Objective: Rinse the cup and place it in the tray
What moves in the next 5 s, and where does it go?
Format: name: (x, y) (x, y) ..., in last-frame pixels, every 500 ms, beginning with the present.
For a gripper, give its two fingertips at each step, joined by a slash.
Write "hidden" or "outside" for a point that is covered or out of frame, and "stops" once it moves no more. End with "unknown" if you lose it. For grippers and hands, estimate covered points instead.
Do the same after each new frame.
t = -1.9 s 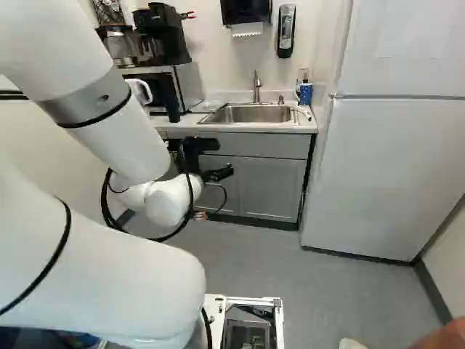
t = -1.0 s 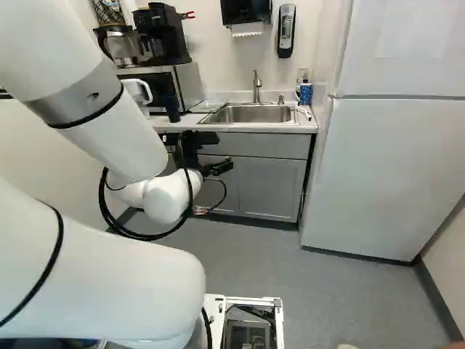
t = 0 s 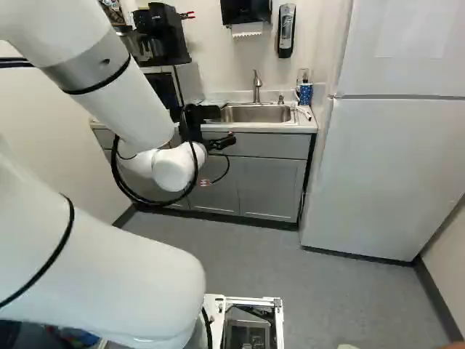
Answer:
black two-finger gripper: (232, 135)/(195, 134) (232, 124)/(195, 123) (233, 114)/(196, 113) (233, 105)/(196, 104) (232, 97)/(195, 96) (232, 89)/(195, 88) (231, 82)/(194, 81) (230, 76)/(193, 75) (230, 72)/(193, 71) (230, 69)/(192, 68) (230, 66)/(192, 65)

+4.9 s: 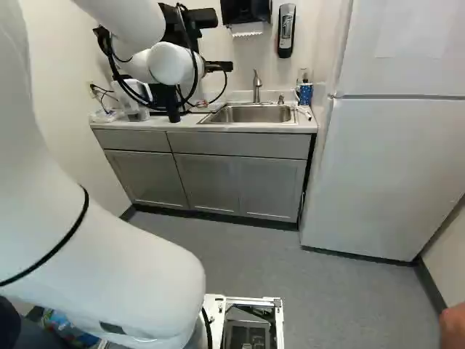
dark blue cup: (172, 108) (172, 108) (171, 109) (166, 111) (160, 112) (157, 114) (154, 116) (150, 119) (145, 121) stops
metal faucet handle: (256, 76) (256, 76) (256, 76) (255, 76) (253, 77) (257, 78) (262, 79) stops

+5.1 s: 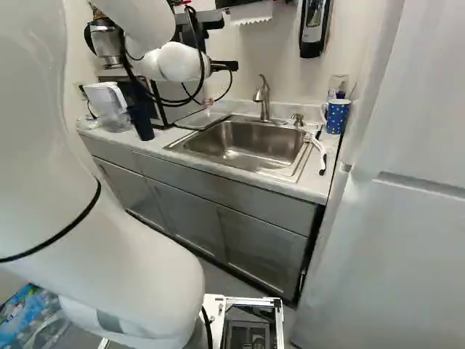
black two-finger gripper: (235, 66)/(199, 65) (244, 69)/(211, 68) (252, 72)/(221, 70) (260, 75)/(231, 73) (264, 73)/(237, 71) (265, 69)/(238, 67) (267, 68)/(239, 67) (271, 70)/(240, 68) (273, 76)/(239, 75) (272, 97)/(236, 95) (270, 118)/(231, 114)

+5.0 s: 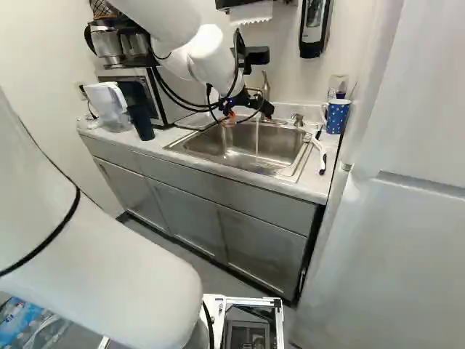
black two-finger gripper: (270, 118)/(231, 114) (265, 124)/(227, 119) (253, 124)/(215, 119) (240, 124)/(203, 120) (228, 123)/(191, 119) (216, 122)/(179, 120) (204, 122)/(167, 120) (193, 122)/(156, 120) (181, 121)/(145, 119) (170, 120)/(135, 118) (161, 118)/(128, 116)

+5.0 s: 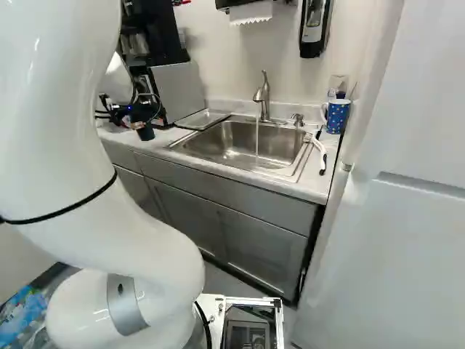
dark blue cup: (142, 123) (142, 123) (142, 123) (142, 123) (142, 123) (142, 123) (142, 123) (142, 123) (142, 123) (144, 122) (154, 115)
black two-finger gripper: (161, 118)/(128, 116) (158, 116)/(126, 115) (157, 115)/(125, 114) (157, 115)/(126, 114) (157, 117)/(126, 115) (157, 118)/(127, 117) (158, 120)/(128, 118) (155, 121)/(130, 119) (151, 120)/(133, 119) (153, 117)/(134, 116) (163, 108)/(144, 107)

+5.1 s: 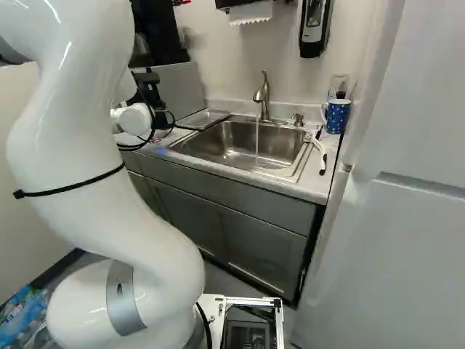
dark blue cup: (156, 114) (164, 112) (174, 111) (185, 110) (195, 109) (206, 109) (217, 112) (228, 118) (238, 124) (248, 129) (254, 129)
black two-finger gripper: (165, 106)/(146, 105) (173, 104)/(155, 103) (183, 103)/(164, 102) (194, 102)/(175, 101) (205, 101)/(186, 100) (216, 101)/(197, 101) (227, 104)/(208, 103) (238, 111)/(219, 111) (249, 118)/(230, 117) (258, 121)/(239, 121) (264, 122)/(246, 121)

